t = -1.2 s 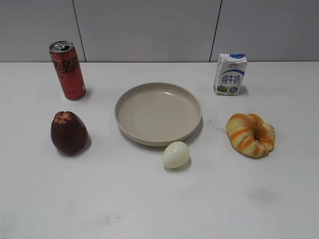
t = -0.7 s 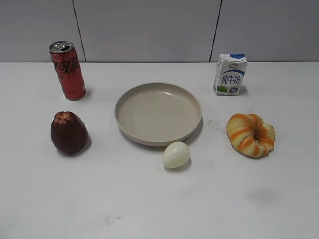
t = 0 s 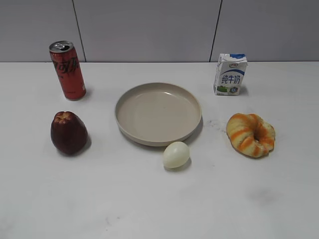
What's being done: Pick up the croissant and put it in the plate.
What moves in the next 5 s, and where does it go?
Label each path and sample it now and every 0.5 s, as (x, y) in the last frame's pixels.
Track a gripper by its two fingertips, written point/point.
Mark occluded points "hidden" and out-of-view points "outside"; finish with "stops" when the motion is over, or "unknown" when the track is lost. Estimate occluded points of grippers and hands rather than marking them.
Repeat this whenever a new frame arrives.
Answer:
orange-striped croissant: (251, 135) (251, 135) (251, 135) (243, 130) (216, 111) (189, 93) (172, 90) (166, 104) (161, 118) stops
black robot gripper: outside outside (245, 102)/(280, 99) (220, 120)/(246, 120) (193, 97)/(214, 102) (166, 74)/(182, 85) (163, 55)/(182, 64) (188, 42)/(216, 39) (221, 29)/(259, 15) outside outside

